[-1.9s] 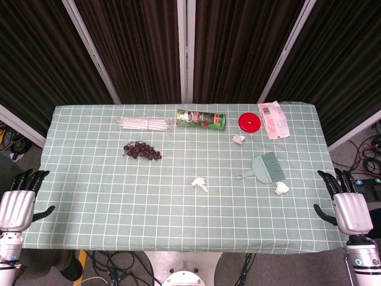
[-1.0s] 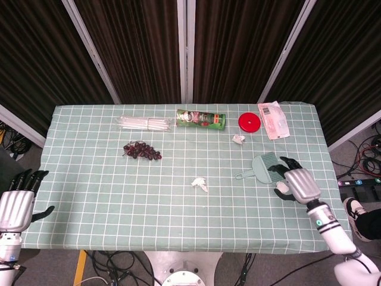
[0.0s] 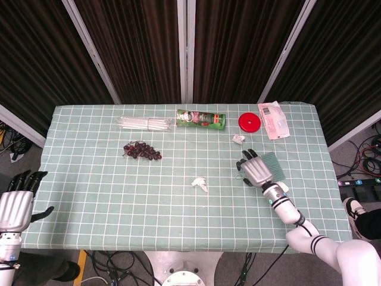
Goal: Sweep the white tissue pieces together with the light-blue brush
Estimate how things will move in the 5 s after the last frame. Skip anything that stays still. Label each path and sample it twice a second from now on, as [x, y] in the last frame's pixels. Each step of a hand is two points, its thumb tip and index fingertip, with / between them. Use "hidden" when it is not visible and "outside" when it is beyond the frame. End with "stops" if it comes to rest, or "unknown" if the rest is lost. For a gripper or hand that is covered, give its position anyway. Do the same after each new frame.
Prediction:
light-blue brush: [265, 169] [266, 168] [272, 165] [286, 175] [274, 185] [233, 180] [213, 171] [241, 149] [239, 146] [226, 157] [227, 159]
crumpled white tissue: [282, 188] [282, 188] [282, 188] [282, 188] hidden hidden hidden [211, 176] stops
crumpled white tissue: [239, 139] [239, 139] [239, 139] [239, 139] [239, 139] [239, 139] [239, 139] hidden hidden hidden [229, 136]
right robot hand: [243, 179]/[239, 170] [245, 177]/[241, 170] [252, 170]/[250, 161] [273, 173]/[273, 165] [263, 181]/[263, 173] [222, 177]/[222, 169] [201, 171]/[200, 163] [226, 148]/[225, 140] [222, 142]/[221, 135] [211, 155]/[209, 148] [214, 160]/[211, 153]

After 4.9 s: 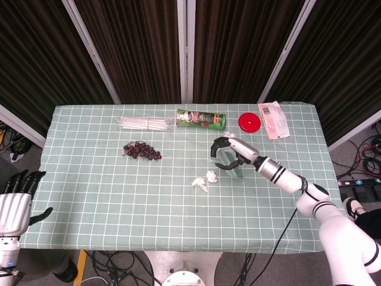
light-blue brush: [229, 162] [222, 147] [220, 142] [224, 154] [228, 160] [226, 149] [217, 149] [219, 167] [224, 171] [209, 170] [205, 169]
crumpled white tissue: [229, 136] hidden hidden hidden [226, 151] hidden hidden [213, 157] [209, 163] [201, 170] [196, 175]
left robot hand: [52, 209]/[45, 172] [51, 209]/[44, 173] [50, 210]/[43, 174] [51, 210]/[44, 174] [51, 210]/[45, 174] [50, 211]/[42, 175] [50, 210]/[42, 175] [51, 210]/[44, 175] [49, 212]/[41, 176] stops
right robot hand: [215, 164]/[213, 157] [208, 145]/[206, 138] [204, 136]/[204, 128] [208, 148]/[206, 141] [213, 157]/[211, 150] [210, 145]/[209, 138] [200, 143]/[199, 137] [205, 161]/[202, 155] [211, 167]/[207, 159] [195, 163]/[191, 156] [192, 163]/[188, 156]

